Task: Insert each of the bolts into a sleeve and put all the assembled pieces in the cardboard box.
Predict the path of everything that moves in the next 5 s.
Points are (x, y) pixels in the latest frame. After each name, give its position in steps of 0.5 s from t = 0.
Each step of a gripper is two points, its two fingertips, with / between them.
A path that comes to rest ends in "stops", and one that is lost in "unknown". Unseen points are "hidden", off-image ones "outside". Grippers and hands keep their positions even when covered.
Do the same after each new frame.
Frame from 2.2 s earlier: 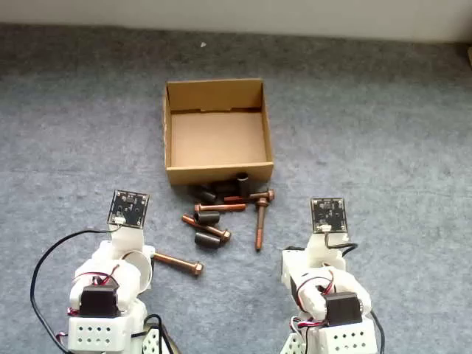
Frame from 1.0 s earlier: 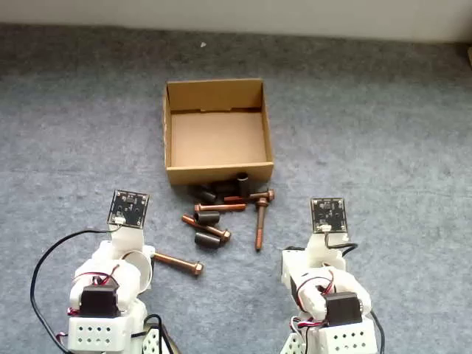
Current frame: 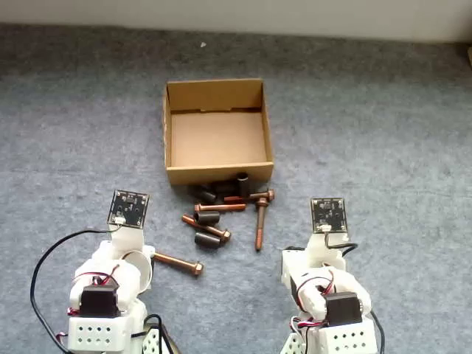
black sleeve: (243, 184) (243, 184) (243, 184) (243, 184) (243, 184) (243, 184) hidden hidden hidden hidden (297, 255)
left gripper: (128, 249)/(136, 251) (128, 249)/(136, 251) (128, 248)/(135, 250) (119, 242)/(127, 244) (109, 236)/(117, 238) (104, 234)/(123, 229) (102, 233)/(128, 224) stops
right gripper: (291, 249)/(300, 249) (291, 249)/(300, 249) (291, 246)/(300, 246) (294, 230)/(304, 229) (279, 210)/(294, 204) (250, 201)/(270, 193) (238, 196)/(257, 189) (236, 192)/(251, 186) (261, 210)/(276, 204) (283, 232)/(298, 225) (288, 252)/(305, 246)

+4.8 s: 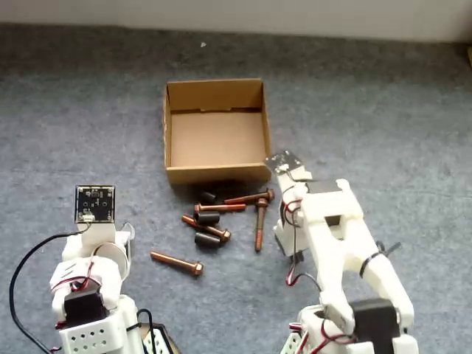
copper bolt: (178, 263) (178, 263) (178, 263) (178, 263) (178, 263) (178, 263) (178, 263) (178, 262) (178, 260) hidden (166, 183)
black sleeve: (296, 256) (298, 254) hidden hidden hidden hidden hidden hidden hidden hidden (271, 197)
left gripper: (102, 233)/(128, 224) (102, 233)/(128, 224) (102, 233)/(128, 224) (103, 233)/(129, 224) (113, 207)/(142, 217) (144, 230)/(159, 254) (175, 242)/(178, 267) (183, 253)/(184, 269) (180, 250)/(182, 259) (169, 217)/(177, 223) (161, 176)/(174, 179)
right gripper: (288, 253)/(304, 247) (287, 252)/(307, 245) (290, 254)/(306, 248) (302, 241)/(319, 237) (310, 240)/(327, 237) (322, 237)/(339, 238) (326, 237)/(342, 238) (327, 237)/(343, 238) (325, 235)/(341, 236) (306, 216)/(323, 217) (260, 198)/(279, 193)

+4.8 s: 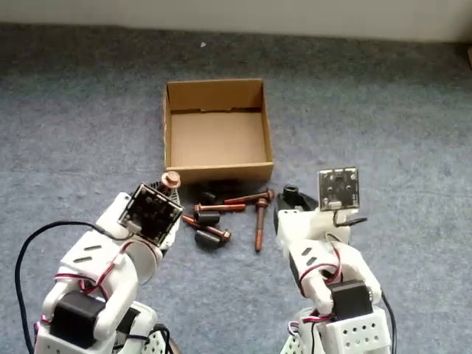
copper bolt: (169, 192) (163, 170) (165, 156) (181, 162) (183, 164) (189, 171) (199, 181) (225, 174) (250, 167) (256, 149) (250, 124)
black sleeve: (291, 195) (243, 200) (204, 202) (201, 197) (198, 199) (198, 199) (201, 198) (225, 186) (250, 174) (256, 151) (250, 121)
left gripper: (164, 183)/(176, 187) (157, 165)/(171, 166) (159, 153)/(176, 151) (175, 159)/(193, 158) (177, 161)/(195, 160) (183, 167)/(201, 168) (192, 177)/(210, 181) (162, 183)/(186, 184) (132, 190)/(162, 187) (120, 193)/(152, 189) (120, 194)/(151, 190)
right gripper: (280, 195)/(299, 192) (232, 202)/(250, 193) (193, 206)/(210, 191) (192, 204)/(207, 185) (189, 206)/(204, 188) (190, 206)/(206, 188) (192, 205)/(210, 184) (216, 189)/(234, 175) (239, 172)/(259, 166) (244, 148)/(265, 146) (239, 119)/(259, 118)

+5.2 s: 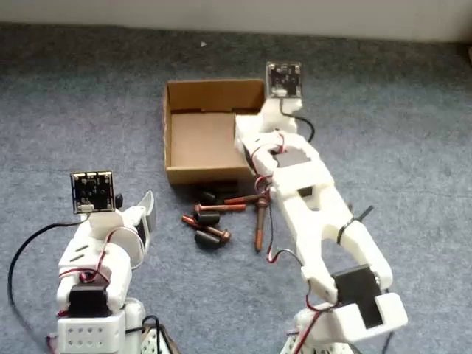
left gripper: (120, 194)/(151, 190) (114, 194)/(145, 189) (110, 192)/(141, 187) (110, 192)/(141, 187) (110, 192)/(141, 187) (110, 192)/(141, 187) (110, 193)/(141, 188) (111, 193)/(142, 188) (111, 193)/(142, 188) (116, 192)/(147, 189) (130, 188)/(160, 190)
right gripper: (239, 127)/(261, 126) (225, 172)/(249, 164) (210, 224)/(229, 209) (204, 230)/(219, 215) (202, 225)/(216, 211) (204, 220)/(216, 210) (227, 220)/(241, 210) (268, 233)/(283, 226) (286, 249)/(302, 243) (290, 246)/(307, 242) (299, 239)/(316, 238)

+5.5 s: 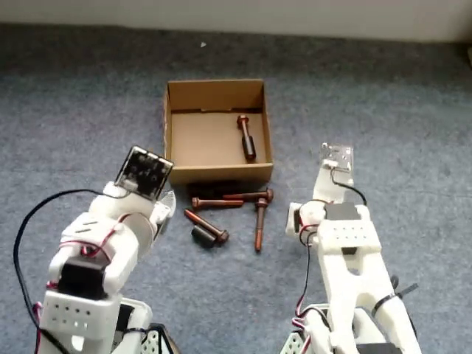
black sleeve: hidden hidden hidden hidden hidden hidden (246, 200) (214, 217) (209, 221) (209, 224) (224, 210)
copper bolt: (260, 223) (260, 223) (260, 223) (261, 225) (262, 221) (225, 202) (183, 171) (170, 162) (197, 184) (201, 191) (223, 204)
left gripper: (144, 184)/(173, 192) (204, 189)/(223, 207) (241, 201)/(261, 212) (252, 206)/(266, 210) (258, 201)/(270, 205) (221, 179)/(235, 186) (167, 141)/(189, 146) (153, 132)/(176, 139) (184, 152)/(205, 161) (187, 160)/(209, 169) (186, 197)/(220, 220)
right gripper: (308, 232)/(324, 234) (334, 235)/(349, 241) (341, 237)/(356, 244) (341, 237)/(356, 244) (343, 237)/(357, 244) (322, 210)/(339, 214) (235, 204)/(256, 197) (204, 221)/(223, 207) (197, 225)/(217, 209) (198, 228)/(217, 212) (212, 210)/(232, 200)

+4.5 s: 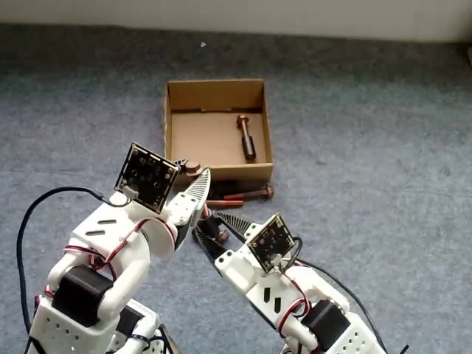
black sleeve: (209, 224) (224, 210) (247, 172) (241, 125) hidden hidden hidden (182, 153) stops
copper bolt: (201, 191) (223, 204) (246, 171) (241, 127) (232, 139) (217, 147) (201, 151) (184, 156) stops
black sleeve: (204, 236) (204, 236) (204, 236) (204, 236) (204, 236) hidden hidden hidden hidden hidden (288, 198)
left gripper: (187, 160)/(209, 169) (186, 197)/(220, 220) (142, 202)/(176, 210) (120, 206)/(153, 205) (117, 206)/(150, 204) (112, 207)/(145, 204) (107, 207)/(140, 203) (102, 207)/(134, 202) (107, 207)/(139, 204) (112, 206)/(144, 206) (117, 206)/(148, 208)
right gripper: (198, 228)/(217, 212) (212, 210)/(232, 200) (235, 175)/(256, 170) (231, 130)/(251, 126) (224, 128)/(249, 123) (215, 163)/(239, 155) (206, 203)/(225, 192) (197, 243)/(212, 229) (223, 230)/(240, 220) (250, 217)/(269, 211) (277, 204)/(297, 201)

